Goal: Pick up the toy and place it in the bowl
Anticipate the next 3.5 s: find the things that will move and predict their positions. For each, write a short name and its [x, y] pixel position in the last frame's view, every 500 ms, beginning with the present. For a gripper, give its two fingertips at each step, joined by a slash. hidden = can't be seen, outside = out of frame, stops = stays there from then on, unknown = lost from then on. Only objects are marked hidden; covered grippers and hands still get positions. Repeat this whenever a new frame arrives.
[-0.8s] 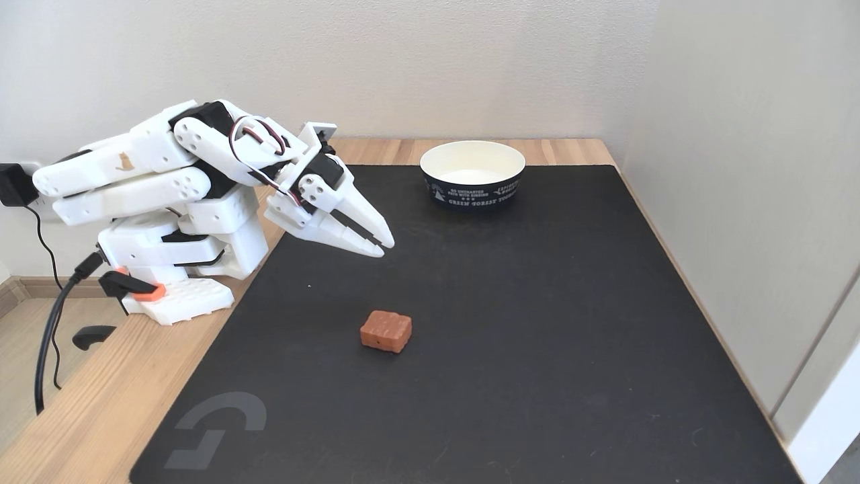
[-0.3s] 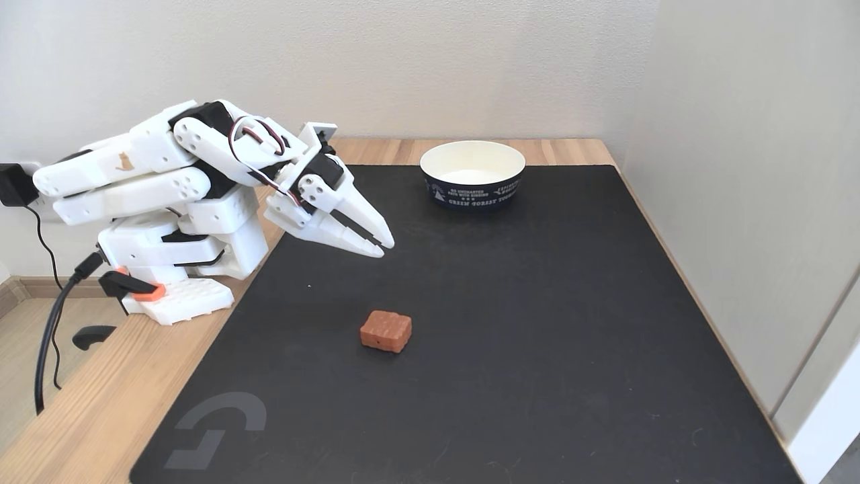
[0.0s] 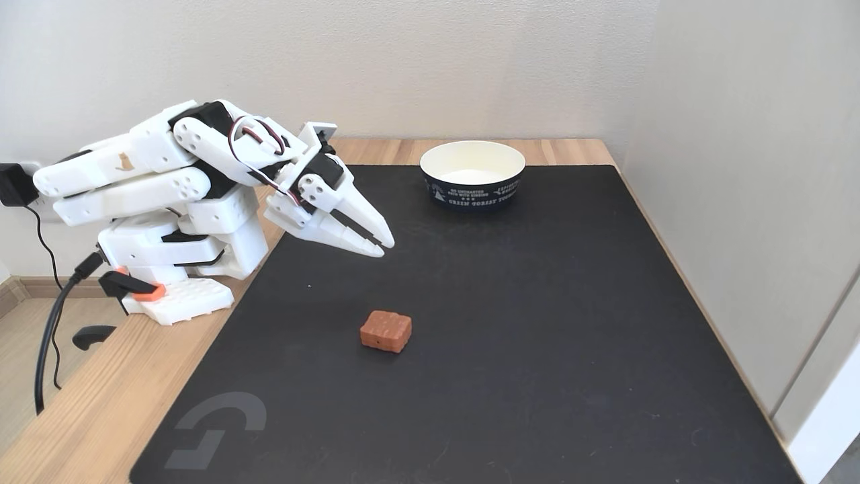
gripper: [385, 253]/[386, 252] [387, 254]/[399, 241] [383, 247]/[419, 212] [384, 208]/[416, 210] [398, 255]/[420, 295] [397, 246]/[426, 281] [401, 209]/[420, 194] [393, 233]/[394, 233]

